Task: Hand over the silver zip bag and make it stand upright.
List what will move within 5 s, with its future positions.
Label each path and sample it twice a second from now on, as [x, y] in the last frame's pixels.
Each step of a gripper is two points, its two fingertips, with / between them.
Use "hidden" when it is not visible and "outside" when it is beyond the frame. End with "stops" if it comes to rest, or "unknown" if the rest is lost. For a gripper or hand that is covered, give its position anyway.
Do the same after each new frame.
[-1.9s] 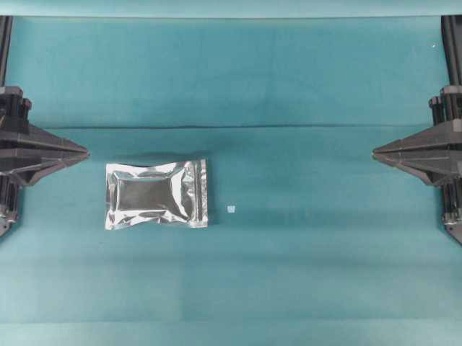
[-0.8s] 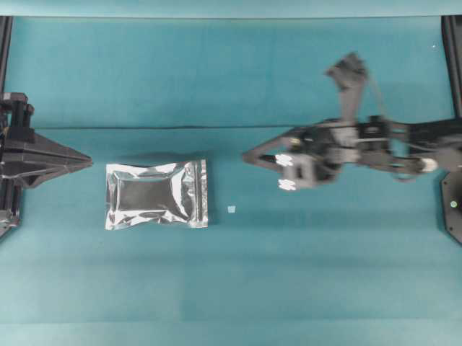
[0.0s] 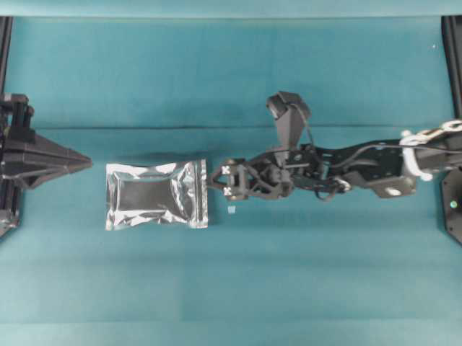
silver zip bag: [157, 195] [157, 195] [157, 195] [165, 201] [174, 208] [233, 194] [237, 185] [235, 193] stops
robot's left gripper: [91, 160]/[91, 160] [93, 161]/[93, 161] [93, 161]/[93, 161] [94, 162]/[94, 162] [94, 162]/[94, 162] [94, 162]/[94, 162] [94, 164]/[94, 164] [96, 164]/[96, 164] [108, 173]/[108, 173] [133, 162]/[132, 208] [181, 174]/[183, 216]
robot's right gripper: [203, 178]/[232, 176] [191, 184]/[221, 184] [174, 185]/[204, 185] [192, 188]/[195, 188] [194, 190]/[196, 188] [232, 181]/[233, 178] [235, 172]/[235, 168] [231, 182]/[231, 178] stops

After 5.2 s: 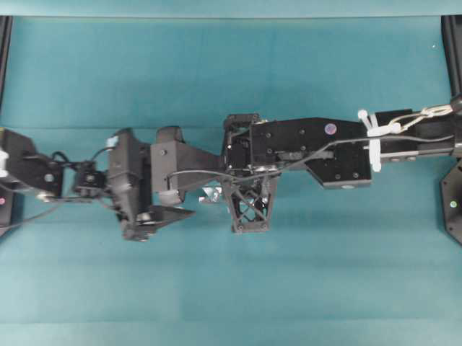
robot's left gripper: [195, 173]/[198, 215] [225, 171]/[229, 212] [239, 174]/[244, 214] [240, 186]/[242, 201] [239, 187]/[241, 200] [237, 188]/[239, 201] [236, 188]/[238, 202] [232, 190]/[234, 202] stops
robot's right gripper: [236, 185]/[235, 181] [236, 185]/[236, 181] [236, 185]/[236, 181] [236, 185]/[236, 181] [236, 183]/[236, 179] [240, 204]/[241, 160] [274, 205]/[282, 153] [315, 218]/[318, 165] [347, 226]/[344, 175] [352, 226]/[349, 175] [352, 226]/[349, 175]

